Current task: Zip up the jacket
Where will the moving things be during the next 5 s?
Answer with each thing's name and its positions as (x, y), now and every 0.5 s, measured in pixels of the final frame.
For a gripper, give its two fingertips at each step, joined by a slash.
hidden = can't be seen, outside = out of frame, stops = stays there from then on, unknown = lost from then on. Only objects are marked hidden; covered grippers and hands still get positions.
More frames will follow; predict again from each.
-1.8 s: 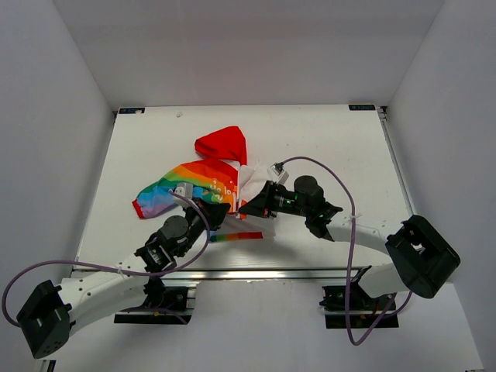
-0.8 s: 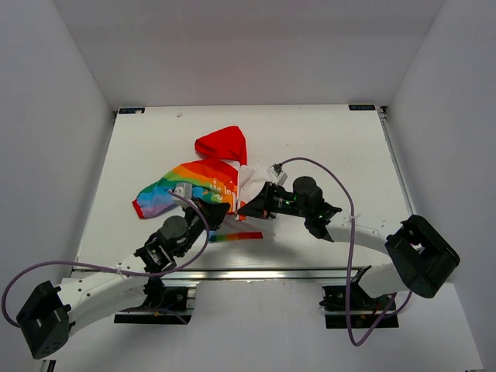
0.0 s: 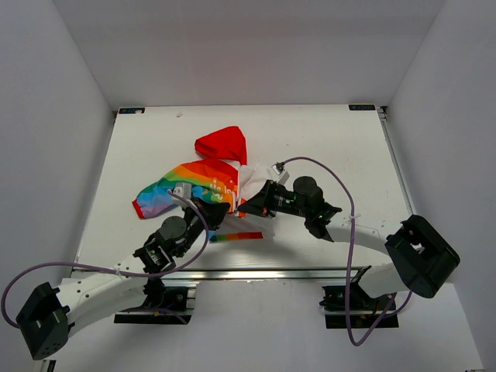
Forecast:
robot's left gripper: (228, 203)/(228, 203) (229, 204)/(229, 204) (231, 208)/(231, 208) (232, 215)/(232, 215) (234, 220)/(234, 220) (233, 223)/(241, 225) (228, 226)/(242, 226) (236, 222)/(242, 222) (236, 221)/(240, 221) (237, 220)/(237, 220) (236, 222)/(236, 222)

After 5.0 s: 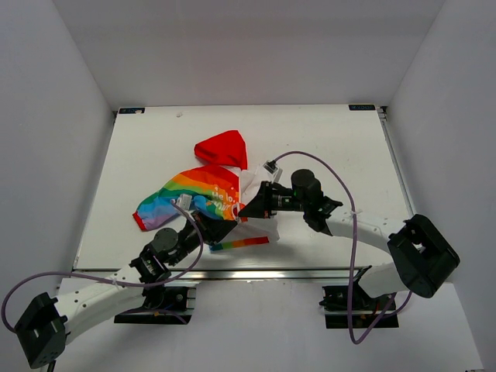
robot's left gripper: (236, 222)/(236, 222) (239, 225)/(239, 225) (241, 226)/(241, 226) (242, 225)/(242, 225) (241, 225)/(241, 225) (241, 225)/(241, 225) (240, 225)/(240, 225) (240, 227)/(240, 227) (238, 230)/(238, 230) (232, 236)/(232, 236) (229, 245)/(229, 245)
robot's right gripper: (239, 212)/(239, 212) (241, 214)/(242, 214) (250, 219)/(256, 217) (243, 241)/(251, 238) (241, 233)/(248, 232) (239, 229)/(242, 229) (240, 229)/(240, 229) (239, 224)/(239, 224) (235, 213)/(235, 213) (226, 183)/(226, 183) (228, 141)/(228, 141)

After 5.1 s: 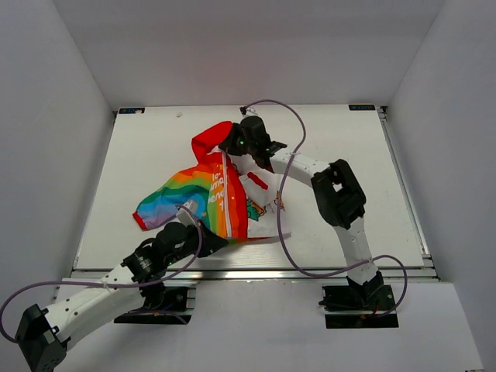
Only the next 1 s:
robot's left gripper: (227, 243)/(227, 243) (215, 253)/(236, 251) (188, 203)/(214, 194)
robot's right gripper: (222, 144)/(222, 144) (231, 129)/(248, 132) (283, 148)/(306, 153)

